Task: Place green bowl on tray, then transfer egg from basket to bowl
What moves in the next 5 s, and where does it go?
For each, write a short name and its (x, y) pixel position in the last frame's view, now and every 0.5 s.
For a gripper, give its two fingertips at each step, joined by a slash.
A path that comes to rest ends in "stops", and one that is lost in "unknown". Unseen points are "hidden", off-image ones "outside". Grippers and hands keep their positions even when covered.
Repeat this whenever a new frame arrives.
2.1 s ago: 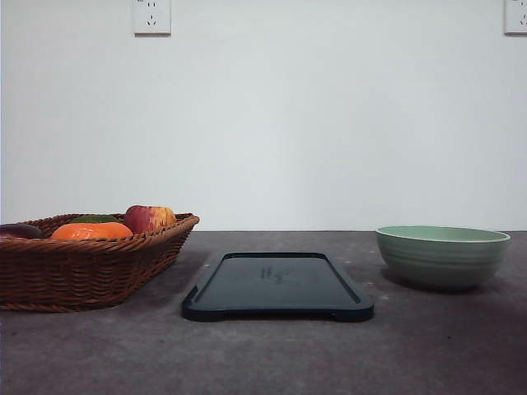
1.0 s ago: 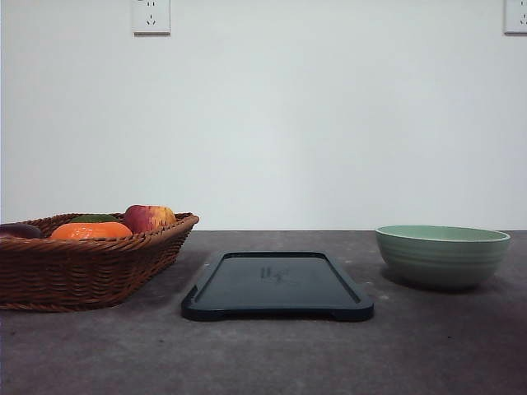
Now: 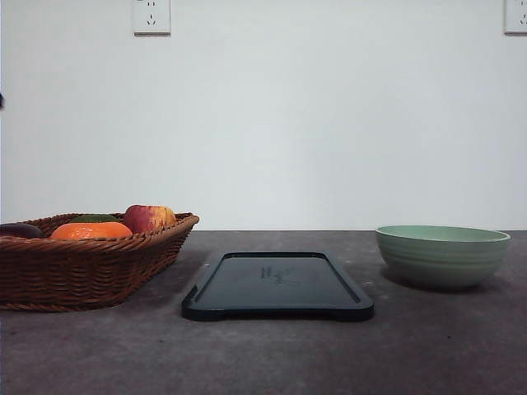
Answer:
green bowl: (442, 258) (442, 258) (442, 258) (442, 258) (442, 257) (443, 251) (396, 184) (306, 213) (281, 237) (274, 251) (274, 252)
robot's left gripper: outside (37, 166)/(37, 165) (25, 168)/(54, 157) stops
robot's right gripper: outside outside (515, 178)/outside (499, 150)/outside (478, 220)/(510, 227) (498, 251)/(498, 251) (440, 177)/(440, 177) (336, 188)/(336, 188) (316, 231)/(316, 231) (298, 227)/(313, 230) (309, 168)/(322, 172)

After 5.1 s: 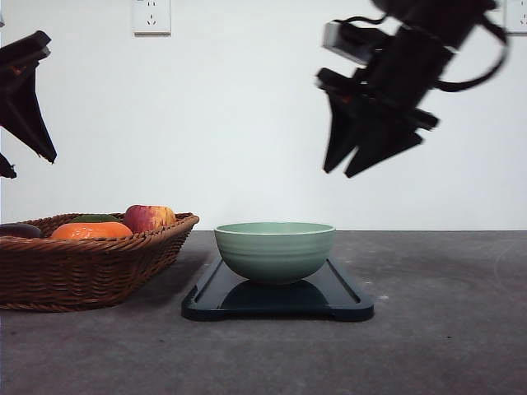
robot's left gripper: (24, 170)/(52, 159) (24, 170)/(52, 159) (32, 141)/(60, 130) (69, 198)/(101, 192) (79, 248)/(110, 245) (83, 258)/(111, 255) (88, 257)/(105, 256) (83, 199)/(101, 197) (185, 131)/(199, 123) (269, 170)/(284, 165) (286, 224)/(301, 221)
robot's right gripper: (320, 171)/(334, 175) (415, 189)/(431, 193) (450, 180)/(467, 183) stops

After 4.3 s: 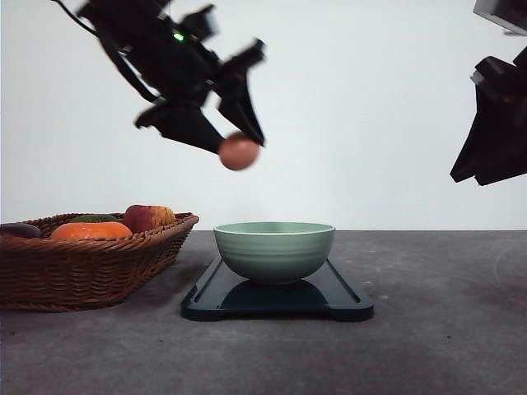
robot's left gripper: (245, 150)/(259, 143) (285, 196)/(300, 193) (286, 239)/(302, 236) (282, 253)/(308, 249) (284, 206)/(311, 200) (236, 181)/(263, 174) (126, 186)/(154, 178) outside/(30, 194) (6, 192)/(6, 192) (1, 178)/(1, 178) outside
robot's right gripper: (449, 179)/(466, 183) (449, 179)/(466, 183) (449, 179)/(466, 183) (449, 179)/(466, 183) (449, 179)/(466, 183) (449, 179)/(466, 183) (449, 179)/(466, 183) (449, 179)/(466, 183) (456, 184)/(457, 185) (452, 178)/(454, 179) (452, 178)/(453, 179)

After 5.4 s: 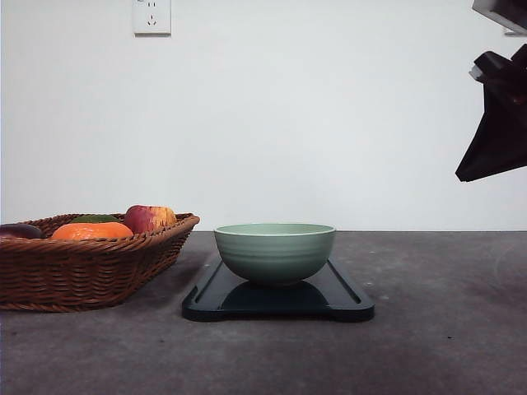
robot's right gripper: (452, 178)/(454, 179) (452, 178)/(453, 178) (467, 158)/(469, 158) outside outside stops

